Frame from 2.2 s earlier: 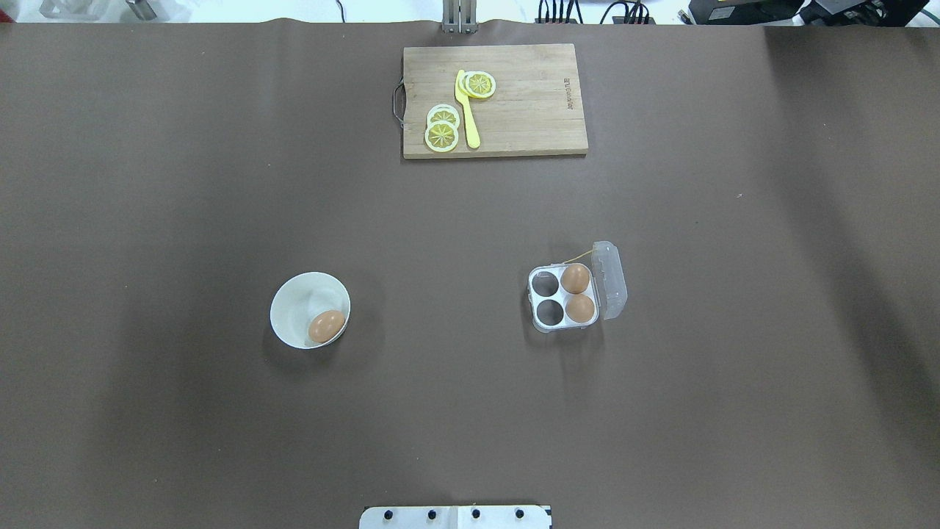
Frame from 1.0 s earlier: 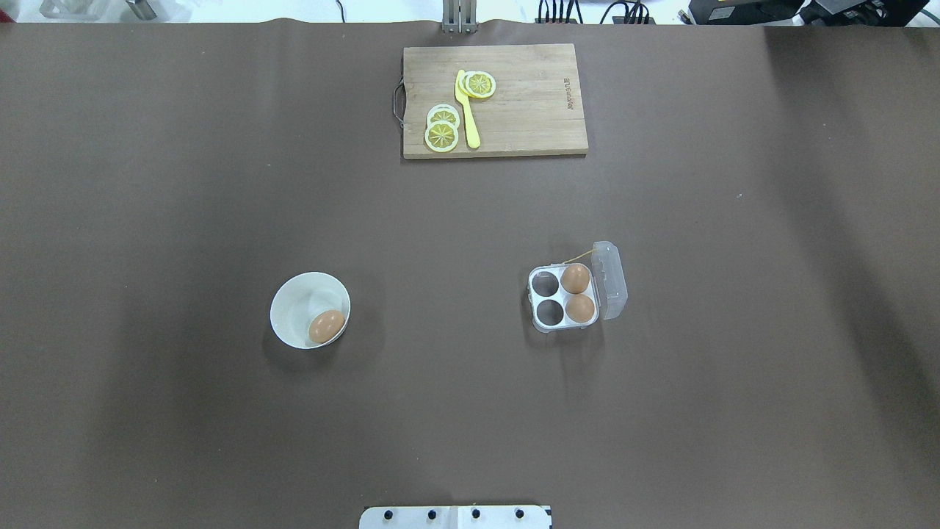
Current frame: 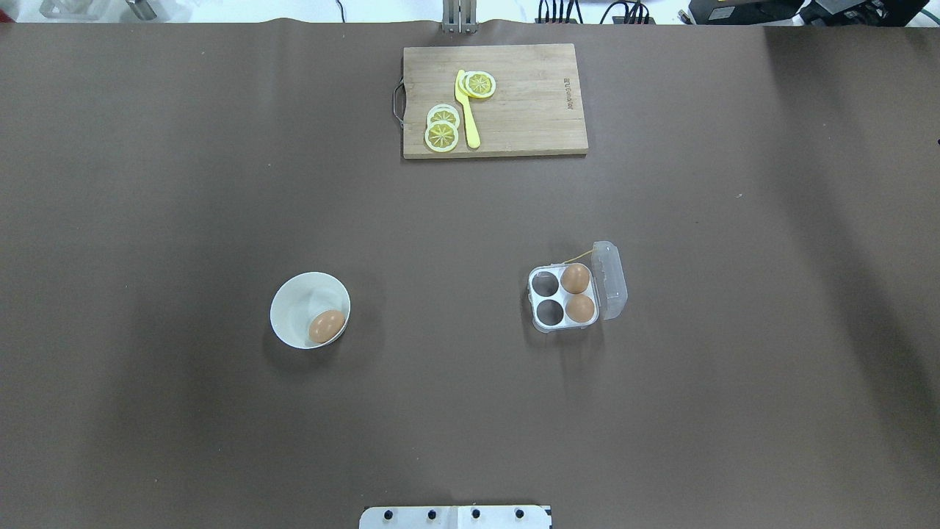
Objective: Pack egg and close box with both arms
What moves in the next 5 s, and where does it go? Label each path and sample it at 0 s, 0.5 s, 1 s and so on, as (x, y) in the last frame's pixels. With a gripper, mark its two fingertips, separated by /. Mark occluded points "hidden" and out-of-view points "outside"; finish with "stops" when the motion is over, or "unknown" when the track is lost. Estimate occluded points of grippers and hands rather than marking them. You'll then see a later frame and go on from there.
brown egg: (326, 326) (326, 326) (326, 326) (326, 326) (326, 326) (326, 326) (326, 326) (326, 326) (326, 326) (329, 327) (344, 308)
robot's left gripper: outside outside (100, 178)/(142, 199) (247, 255)/(282, 283) (290, 291)/(319, 317) (306, 306)/(331, 330) (311, 310)/(336, 334) (313, 313)/(337, 336) (317, 316)/(340, 338) (322, 323)/(342, 341) (337, 310)/(357, 326)

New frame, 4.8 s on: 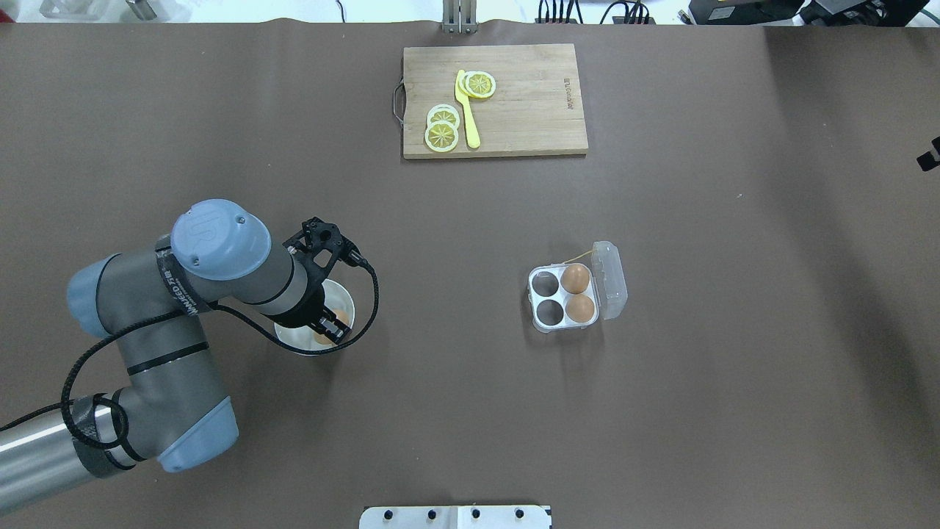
brown egg: (332, 328) (361, 286) (412, 242) (466, 239) (500, 256) (522, 265) (537, 274) (555, 281) (554, 289) (549, 304) (551, 308)
robot's left gripper: (328, 323)/(347, 339) (356, 281)/(376, 297) (410, 240)/(431, 257) (462, 238)/(482, 257) (498, 253)/(519, 274) (522, 255)/(544, 275) (534, 272)/(558, 289) (546, 270)/(570, 288) (551, 275)/(574, 293) (553, 286)/(575, 305) (557, 287)/(581, 308)

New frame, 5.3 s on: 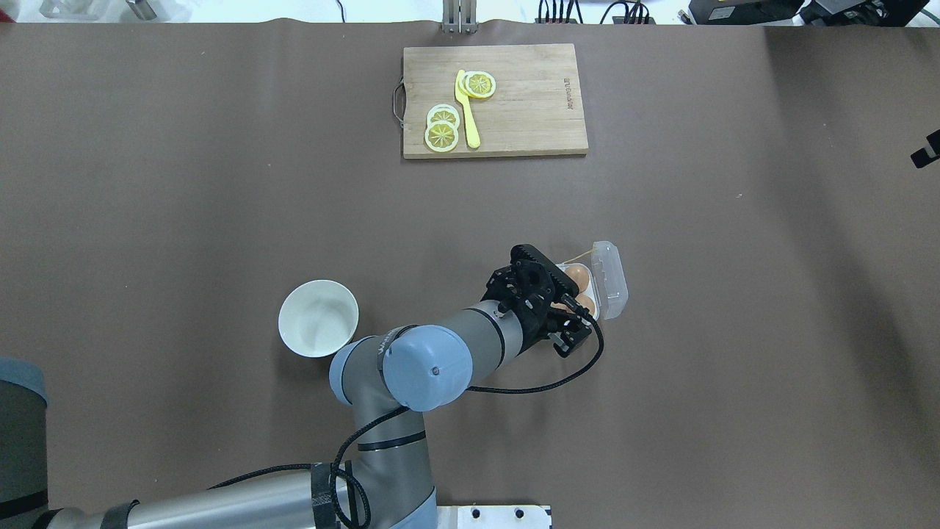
robot's left gripper: (555, 280)/(591, 312) (555, 264)/(601, 303) (457, 202)/(501, 231) (277, 147)/(320, 162) (132, 147)/(177, 150) (18, 156)/(66, 152) outside/(39, 154) outside/(23, 154) outside outside outside
robot's right gripper: (939, 156)/outside (938, 154)/outside (929, 138)/outside (865, 142)/(917, 132) (737, 193)/(779, 189) (646, 245)/(648, 245) (578, 269)/(578, 269) (602, 234)/(602, 234) (766, 175)/(766, 175) (920, 174)/outside outside

